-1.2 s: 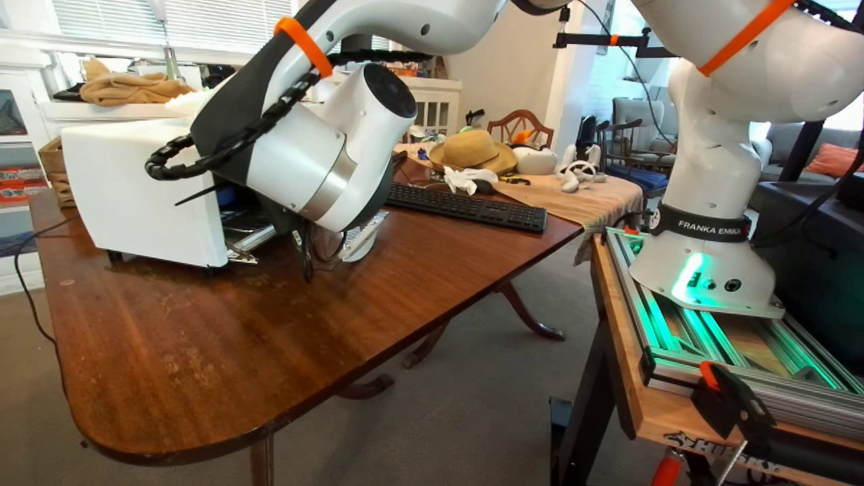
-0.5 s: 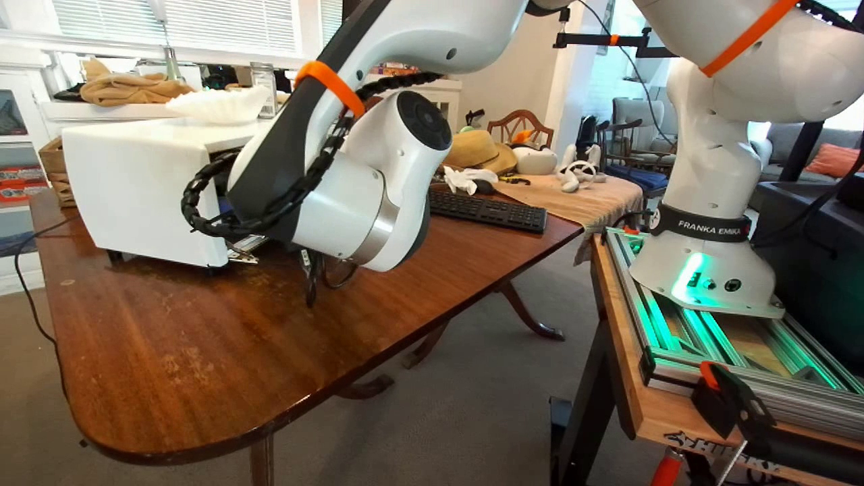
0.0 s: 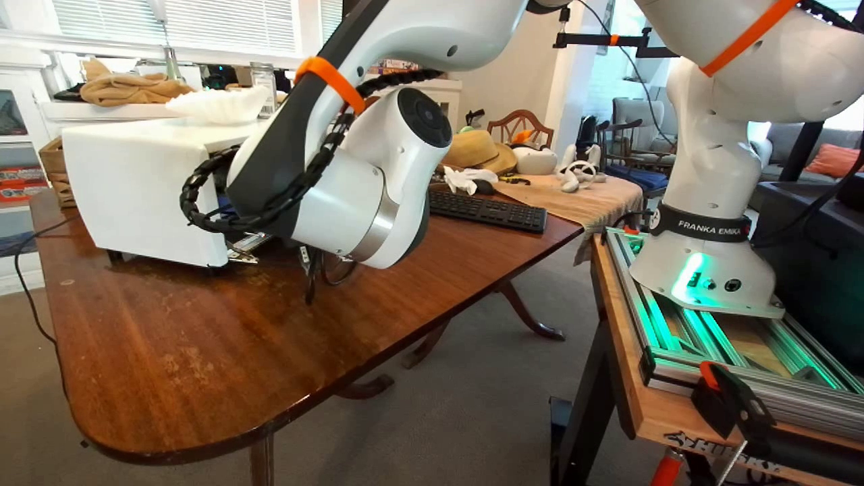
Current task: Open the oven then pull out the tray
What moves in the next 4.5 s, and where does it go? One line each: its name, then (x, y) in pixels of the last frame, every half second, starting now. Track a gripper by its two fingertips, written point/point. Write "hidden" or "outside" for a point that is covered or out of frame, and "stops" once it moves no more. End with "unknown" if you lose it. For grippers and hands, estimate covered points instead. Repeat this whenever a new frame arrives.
black oven tray: (232, 209) (232, 209) (242, 207) (252, 205) (281, 198) (322, 190) (339, 194) (359, 207) hidden hidden
blue tape roll: (221, 200) (221, 200) (231, 198) (241, 195) (271, 190) (312, 184) (329, 189) (352, 200) hidden hidden
small clear cup: hidden hidden hidden (248, 178) (276, 174) (320, 169) (336, 173) (360, 185) hidden hidden
wire oven rack: (240, 220) (240, 220) (241, 220) (242, 220) (247, 219) (254, 217) (254, 217) (255, 215) (262, 213) (269, 210)
gripper: (299, 219)/(297, 213) (291, 215)/(289, 209) (300, 223)/(299, 217) (320, 223)/(319, 217) (364, 211)/(363, 205) (396, 194)/(394, 189) (403, 198)/(401, 192) (408, 201)/(406, 195) (397, 204)/(396, 197) (386, 215)/(384, 209)

